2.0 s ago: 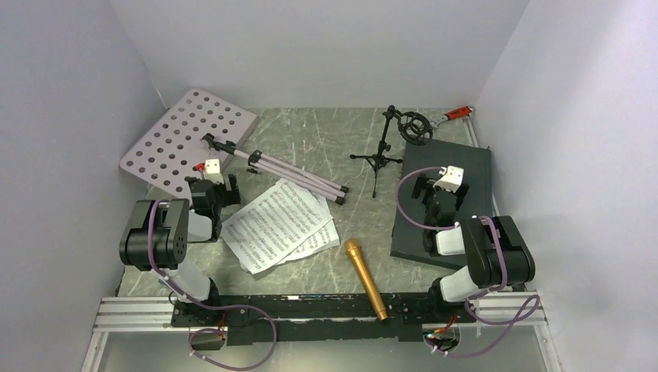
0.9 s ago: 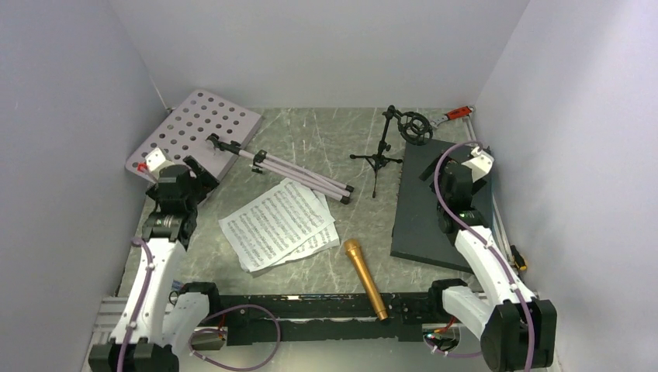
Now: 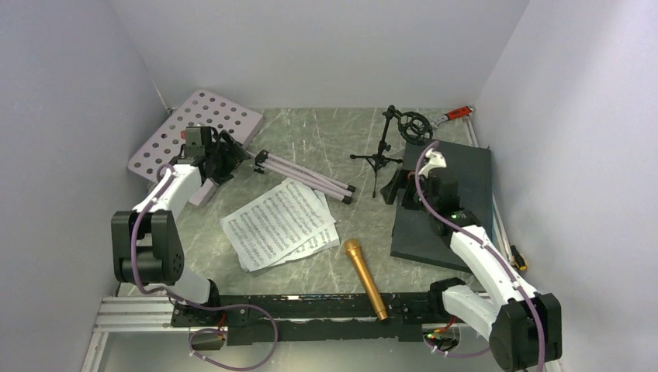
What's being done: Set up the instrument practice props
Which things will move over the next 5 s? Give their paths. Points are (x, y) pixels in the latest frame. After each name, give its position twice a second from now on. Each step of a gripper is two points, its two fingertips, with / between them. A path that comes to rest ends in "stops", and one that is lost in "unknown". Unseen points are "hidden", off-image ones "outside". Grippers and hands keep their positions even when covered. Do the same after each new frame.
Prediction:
lilac perforated music stand: (224, 148) (224, 148) (224, 148) (225, 148) (225, 148) (226, 148) (226, 148) (226, 147) (223, 142) (221, 123) (225, 106)
robot's left gripper: (233, 175)/(250, 157) (243, 169)/(254, 151) (248, 162)/(255, 149) (253, 156)/(254, 152) (253, 157)/(255, 152) (253, 157)/(255, 152) (254, 157)/(256, 152) (254, 158)/(256, 153) (255, 156)/(257, 151) (259, 136)/(262, 132) (271, 125)/(275, 123)
robot's right gripper: (381, 190)/(407, 193) (340, 205)/(364, 196) (319, 192)/(341, 182) (303, 192)/(322, 178) (288, 186)/(306, 169) (282, 184)/(299, 167) (277, 180)/(293, 165) (277, 184)/(285, 173) (278, 184)/(288, 173) (280, 174)/(291, 163) (287, 169)/(297, 160)

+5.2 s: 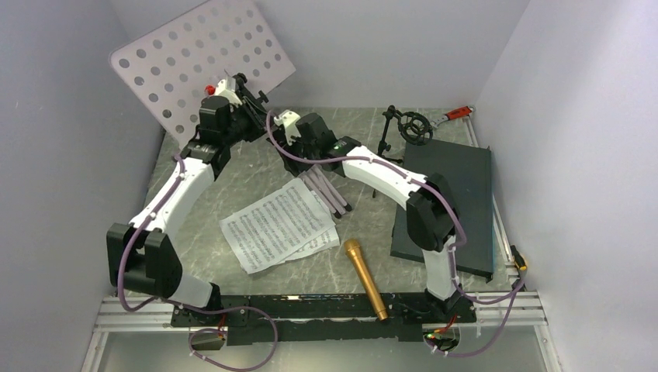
lilac perforated music stand: (226, 100) (234, 82) (236, 60) (233, 52) (241, 56) (252, 66) (258, 74) (272, 81) (281, 84) (287, 85) (281, 82)
robot's left gripper: (273, 121)/(277, 119) (282, 113)/(286, 113) (283, 87)/(288, 88) (273, 80)/(278, 81) (273, 90)/(278, 92) (287, 96)/(292, 98) (291, 105)/(296, 107) (300, 112)/(305, 114) (315, 121)/(319, 124) stops
robot's right gripper: (287, 167)/(298, 158) (287, 162)/(298, 152) (281, 135)/(294, 127) (263, 120)/(276, 112) (262, 127)/(274, 120) (271, 132)/(284, 125) (274, 142)/(298, 130) (283, 153)/(305, 139) (295, 156)/(314, 140) (305, 161)/(324, 145) (311, 162)/(321, 149)

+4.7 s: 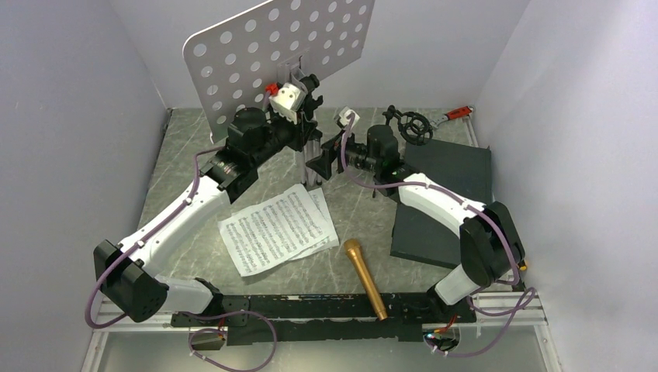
lilac perforated music stand: (285, 84) (279, 81) (275, 78) (277, 74) (278, 73) (279, 72) (276, 73) (275, 72) (278, 73) (277, 71) (271, 69)
robot's left gripper: (312, 120)/(317, 122) (312, 120)/(317, 122) (306, 115)/(311, 117) (306, 110)/(311, 113) (304, 108)/(309, 111) (304, 108)/(309, 110) (303, 106)/(308, 108) (305, 105)/(310, 108) (306, 106)/(311, 109) (304, 105)/(309, 108) (296, 102)/(301, 105)
robot's right gripper: (306, 163)/(321, 147) (311, 155)/(318, 146) (307, 151)/(308, 149) (309, 148)/(311, 146) stops

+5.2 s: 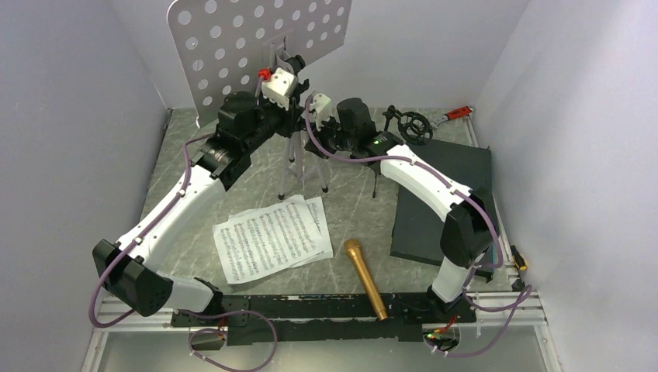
lilac perforated music stand: (268, 69) (266, 70) (265, 68) (268, 66) (272, 66) (279, 63) (283, 61) stops
robot's left gripper: (296, 102)/(301, 105) (295, 103)/(300, 106) (294, 102)/(299, 105) (294, 99)/(299, 102) (299, 100)/(304, 102) (299, 103)/(305, 106) (281, 71)/(302, 87) (288, 117)/(310, 134) (278, 143)/(299, 155) (290, 141)/(306, 151) (299, 142)/(300, 144)
robot's right gripper: (308, 146)/(310, 144) (306, 147)/(309, 144) (306, 146)/(308, 143) (308, 145)/(310, 142) (313, 145)/(315, 142) (313, 148)/(315, 145) (321, 140)/(324, 137) (319, 142)/(322, 139) stops

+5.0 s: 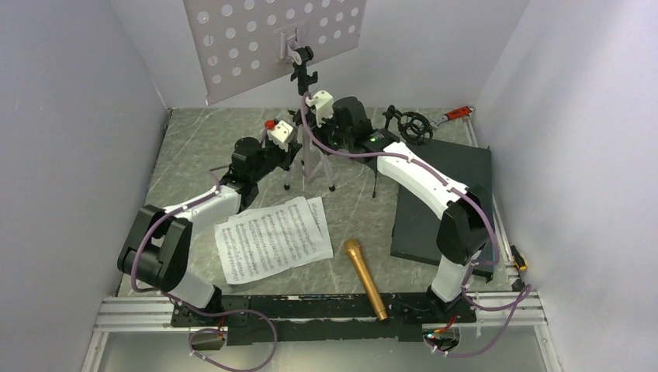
lilac perforated music stand: (283, 59) (273, 64) (264, 69) (262, 70) (266, 67) (260, 66) (243, 68) (241, 68) stops
robot's left gripper: (298, 142)/(300, 144) (289, 148)/(292, 150) (281, 155)/(283, 156) (278, 159)/(280, 160) (278, 156)/(280, 157) (278, 157)/(280, 159) (262, 155)/(264, 156) (265, 156)/(267, 157) stops
robot's right gripper: (315, 143)/(318, 140) (312, 147)/(315, 144) (308, 150)/(311, 148) (308, 153)/(311, 150) (309, 153)/(312, 150) (307, 155)/(309, 153) (318, 176)/(329, 166) (305, 185)/(318, 169) (298, 181)/(299, 179) (309, 182)/(311, 180) (318, 184)/(320, 182)

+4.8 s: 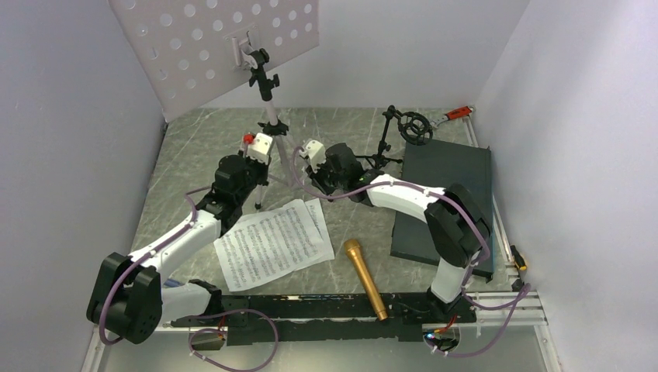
lilac perforated music stand: (233, 66) (243, 68) (251, 70) (258, 72) (274, 74) (267, 67) (256, 63) (251, 62) stops
robot's left gripper: (265, 156)/(267, 157) (271, 159)/(273, 160) (274, 161)/(277, 162) (278, 163)/(280, 164) (285, 164)/(288, 166) (277, 161)/(280, 162) (268, 158)/(270, 158) (266, 158)/(269, 158) (267, 158)/(269, 159) (268, 160)/(272, 161) (260, 170)/(287, 180)
robot's right gripper: (315, 182)/(317, 180) (324, 189)/(326, 187) (330, 191)/(335, 188) (333, 194)/(339, 191) (338, 196)/(345, 193) (333, 186)/(340, 183) (323, 173)/(330, 170) (337, 174)/(341, 173) (330, 177)/(347, 172) (322, 153)/(345, 141) (324, 152)/(349, 139)

